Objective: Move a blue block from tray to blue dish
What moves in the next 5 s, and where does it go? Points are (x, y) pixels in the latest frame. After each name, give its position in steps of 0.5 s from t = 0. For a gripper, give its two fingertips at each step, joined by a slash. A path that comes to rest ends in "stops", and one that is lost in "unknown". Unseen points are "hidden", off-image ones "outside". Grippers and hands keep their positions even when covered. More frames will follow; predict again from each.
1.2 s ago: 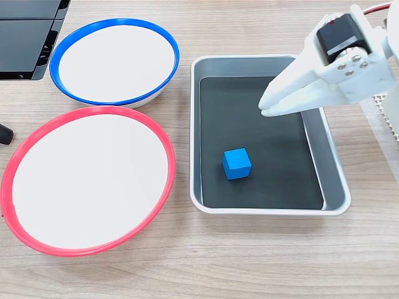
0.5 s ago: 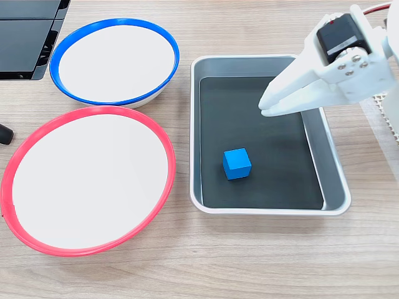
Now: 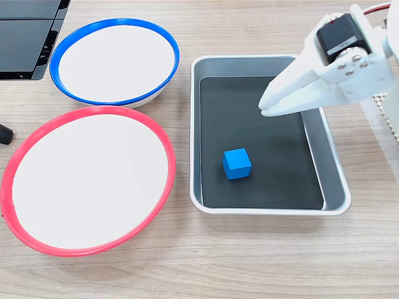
blue block: (237, 164) (237, 164) (237, 164) (237, 164) (240, 163) (228, 128) (171, 55) (107, 2) (114, 30) (119, 56) (121, 66)
white robot gripper: (261, 107)/(263, 114) (265, 98)/(268, 102) (253, 107)/(269, 105) (225, 147)/(264, 136) (226, 172)/(259, 159) (211, 135)/(243, 128) (183, 88)/(223, 86) (94, 1)/(126, 7) (100, 30)/(130, 34) (107, 59)/(133, 59) (109, 70)/(134, 67)

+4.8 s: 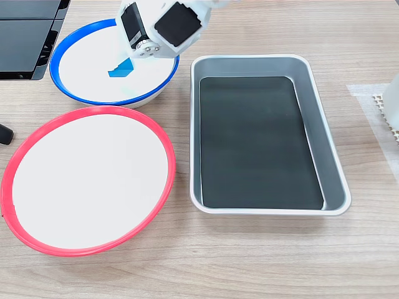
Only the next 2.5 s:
blue block: (120, 65) (122, 67) (118, 78) stops
white robot gripper: (108, 69)/(133, 66) (110, 71)/(135, 68) (100, 64)/(134, 66) (149, 36)/(159, 41) (238, 85)/(240, 93) (255, 94)/(258, 101)

